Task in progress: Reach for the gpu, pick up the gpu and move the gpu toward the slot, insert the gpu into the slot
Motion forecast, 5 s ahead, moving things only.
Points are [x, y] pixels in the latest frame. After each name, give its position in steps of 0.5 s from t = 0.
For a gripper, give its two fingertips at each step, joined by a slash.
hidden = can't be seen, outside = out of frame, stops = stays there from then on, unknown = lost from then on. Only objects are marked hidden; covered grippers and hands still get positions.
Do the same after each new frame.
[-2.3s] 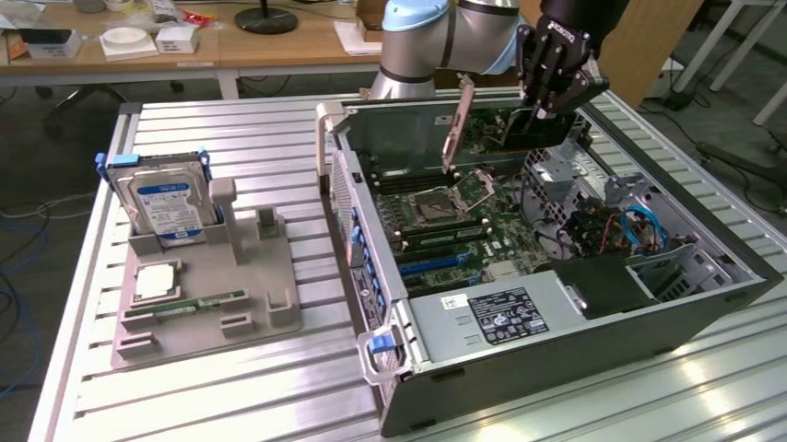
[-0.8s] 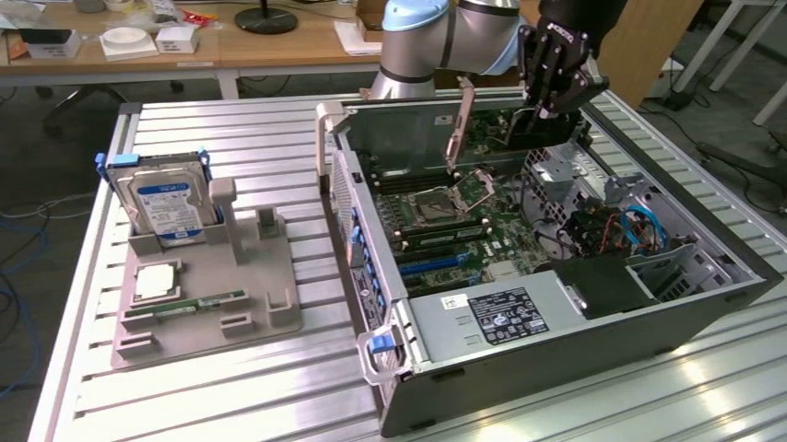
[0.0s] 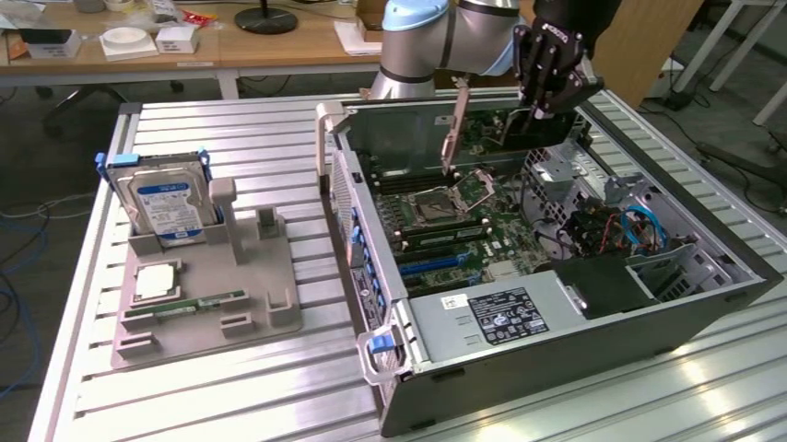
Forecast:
green graphics card: [507, 128] [505, 129] [505, 130] [504, 131] [504, 132] [504, 133] [503, 134] [503, 135] [502, 138] [501, 139] [499, 143]

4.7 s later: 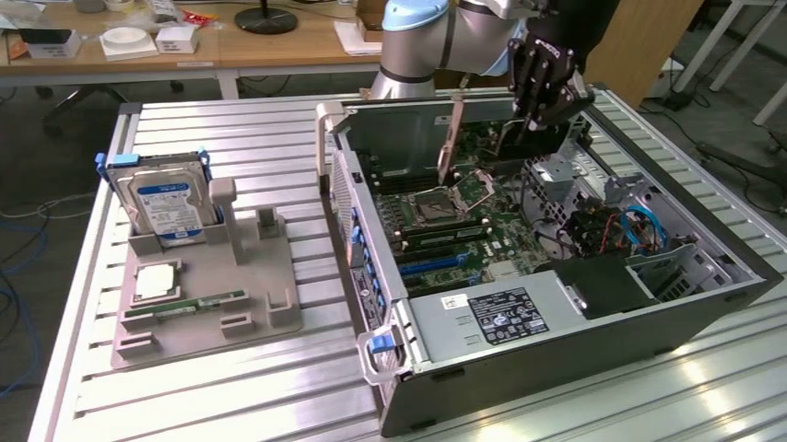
green graphics card: [500, 140] [498, 145] [496, 149] [495, 151] [494, 152] [493, 153] [492, 154] [491, 156] stops
gripper: [517, 133]/[524, 141] [515, 139]/[521, 147] [513, 143]/[520, 151] [512, 145]/[519, 153] [511, 146]/[517, 154] [511, 147]/[517, 155] [511, 148]/[517, 156] [509, 149]/[515, 157] [509, 150]/[514, 158] stops

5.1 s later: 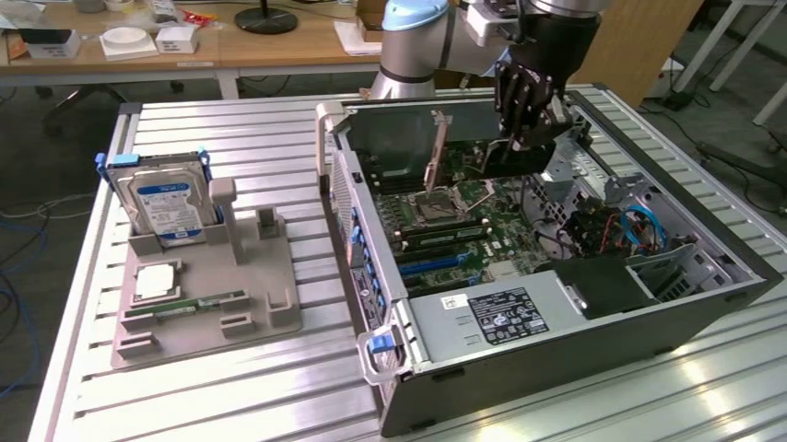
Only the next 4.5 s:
gripper: [504, 152]/[509, 161] [501, 153]/[506, 162] [499, 154]/[505, 162] [498, 156]/[504, 164] [498, 157]/[503, 166] [497, 158]/[502, 167] [495, 159]/[501, 167] [494, 161]/[499, 169] stops

